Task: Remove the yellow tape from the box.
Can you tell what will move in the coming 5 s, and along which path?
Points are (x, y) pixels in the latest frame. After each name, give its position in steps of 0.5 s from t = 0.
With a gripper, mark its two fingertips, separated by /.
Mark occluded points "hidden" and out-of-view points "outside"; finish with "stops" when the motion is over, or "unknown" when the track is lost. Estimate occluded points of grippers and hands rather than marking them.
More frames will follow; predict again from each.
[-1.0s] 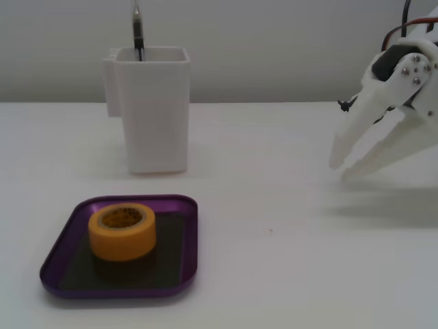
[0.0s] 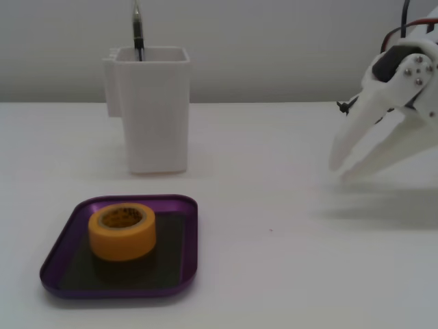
yellow tape roll: (122, 232) (122, 232) (122, 232) (124, 233) (156, 189) (196, 132) (234, 105) (264, 192) (263, 204) (262, 209) (262, 209)
purple square tray: (123, 246) (123, 246) (123, 246) (123, 246) (120, 246) (117, 245) stops
white robot gripper: (333, 169)/(342, 181) (272, 116)/(313, 137) (153, 225)/(207, 232) (134, 232)/(185, 238) (163, 189)/(205, 199) (203, 133)/(235, 148) (241, 107)/(265, 124) (272, 195)/(290, 208) (259, 154)/(299, 169) (287, 69)/(331, 103) (300, 123)/(336, 155)

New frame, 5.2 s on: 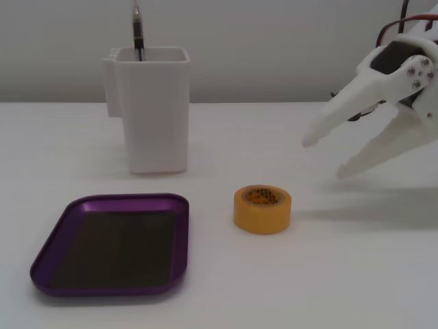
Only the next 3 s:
white robot gripper: (305, 145)/(339, 176) (314, 152)/(339, 176) (323, 159)/(338, 176) (332, 166)/(338, 175) stops

